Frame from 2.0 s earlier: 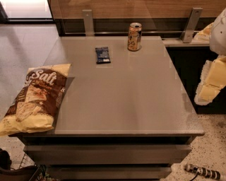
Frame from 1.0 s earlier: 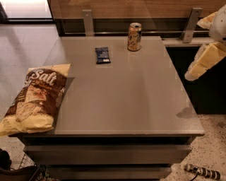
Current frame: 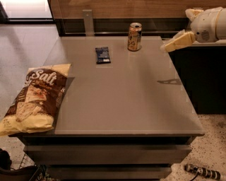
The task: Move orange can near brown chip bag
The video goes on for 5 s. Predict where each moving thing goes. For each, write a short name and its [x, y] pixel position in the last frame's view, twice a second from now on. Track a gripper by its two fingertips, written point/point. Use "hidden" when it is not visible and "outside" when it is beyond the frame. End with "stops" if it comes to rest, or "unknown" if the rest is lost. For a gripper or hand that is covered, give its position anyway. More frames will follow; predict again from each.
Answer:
white robot gripper with yellow fingers: [162, 48]/[187, 12] [154, 44]/[180, 13] [151, 42]/[178, 13] [144, 42]/[170, 17] [135, 41]/[161, 21] [129, 41]/[154, 23] [125, 41]/[148, 25] [123, 39]/[138, 27] [123, 38]/[134, 29] [123, 37]/[130, 30] [123, 37]/[128, 30]

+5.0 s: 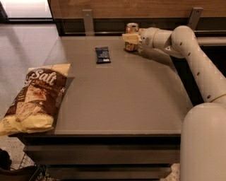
orange can: [132, 37] [133, 33] [132, 33] [129, 38] [122, 47] [114, 56] [102, 69] [93, 79] [84, 89] [82, 93] [80, 97]
white robot gripper with yellow fingers: [123, 37]/[128, 30] [124, 33]/[129, 26] [122, 34]/[128, 25] [118, 39]/[125, 29] [110, 49]/[117, 37] [102, 59]/[110, 44] [89, 73]/[98, 57] [80, 84]/[89, 66] [71, 95]/[80, 76] [69, 99]/[78, 80] [66, 103]/[76, 83]

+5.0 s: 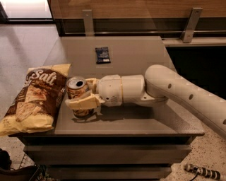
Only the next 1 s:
white robot gripper with yellow fingers: [66, 103]/[76, 83] [65, 104]/[74, 82] [63, 109]/[73, 78]

